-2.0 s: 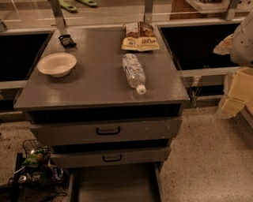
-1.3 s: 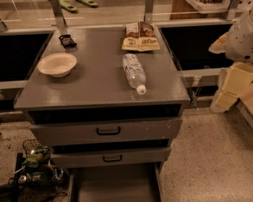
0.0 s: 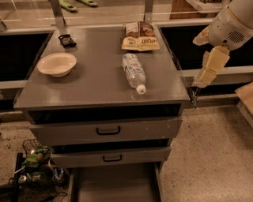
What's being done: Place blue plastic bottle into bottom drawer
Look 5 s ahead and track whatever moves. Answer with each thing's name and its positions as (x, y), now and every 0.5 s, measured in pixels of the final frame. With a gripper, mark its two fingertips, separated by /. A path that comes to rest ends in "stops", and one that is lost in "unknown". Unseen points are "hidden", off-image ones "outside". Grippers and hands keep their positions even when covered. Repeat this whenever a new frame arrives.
robot gripper with yellow fingers: (197, 85)/(194, 42) (198, 83)/(193, 42) (200, 80)/(190, 40) (199, 76)/(188, 36) (189, 77)/(187, 33) (185, 79)/(184, 35) (184, 80)/(183, 36) (177, 74)/(174, 32) (170, 67)/(165, 28) (165, 65)/(158, 25) (159, 63)/(153, 25)

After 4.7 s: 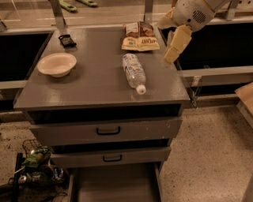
robot gripper with yellow fingers: (164, 64)/(158, 25) (157, 63)/(150, 25) (152, 64)/(147, 26) (149, 67)/(145, 28) (144, 71)/(141, 33) (141, 74)/(137, 37) (138, 74)/(136, 39) (134, 74)/(133, 40) (132, 74)/(131, 41) (129, 74)/(130, 41) (125, 73)/(126, 41)

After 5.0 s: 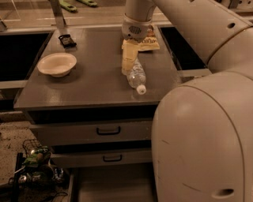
clear plastic bottle with white cap: (134, 73) (134, 73) (134, 73) (134, 73) (134, 73) (135, 74) (137, 74) (139, 75) (140, 75) (144, 76) (145, 76)
robot gripper with yellow fingers: (125, 73)/(126, 41) (130, 77)/(132, 46) (130, 78)/(132, 49) (129, 79)/(131, 50) (127, 80)/(129, 51) (127, 79)/(130, 55) (126, 78)/(131, 58) (127, 76)/(132, 59) (128, 76)/(132, 59) (129, 72)/(132, 55) (128, 70)/(129, 53)

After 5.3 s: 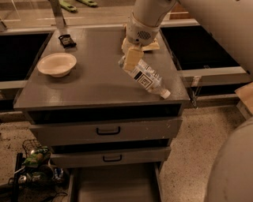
clear plastic bottle with white cap: (144, 76) (144, 75) (143, 69) (145, 65) (153, 66) (161, 69) (169, 76) (163, 87) (155, 105) (149, 119) (147, 121)
robot gripper with yellow fingers: (127, 70)/(126, 51) (129, 69)/(128, 50) (130, 62)/(129, 42) (133, 57)/(132, 37) (142, 58)/(141, 35) (152, 61)/(151, 36) (161, 69)/(161, 43) (156, 80)/(156, 54) (148, 102)/(146, 75) (142, 119)/(139, 92) (140, 121)/(138, 94)

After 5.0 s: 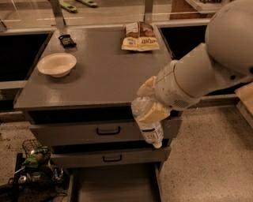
clear plastic bottle with white cap: (147, 121) (138, 137) (130, 149) (126, 153) (122, 158) (111, 154) (108, 154) (108, 158) (108, 170) (106, 177) (107, 183)
robot gripper with yellow fingers: (140, 121)/(138, 94) (131, 136)/(132, 110) (123, 148)/(125, 123) (119, 152)/(121, 129) (115, 157)/(118, 134) (107, 153)/(110, 131) (103, 153)/(107, 131) (104, 157)/(109, 135) (104, 169)/(110, 148) (102, 175)/(109, 154) (103, 182)/(110, 161)

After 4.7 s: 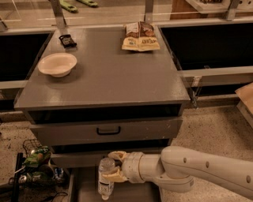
clear plastic bottle with white cap: (106, 178) (108, 185) (108, 189) (108, 189) (108, 184) (109, 178) (108, 180) (107, 183) (106, 187) (105, 190) (105, 190)
robot gripper with yellow fingers: (102, 176)/(109, 155) (104, 186)/(111, 164) (103, 191)/(111, 168) (103, 192)/(111, 169) (102, 188)/(111, 168) (103, 182)/(112, 163) (102, 185)/(111, 166) (101, 188)/(109, 170) (101, 193)/(108, 175) (100, 196)/(107, 178) (99, 195)/(107, 178)

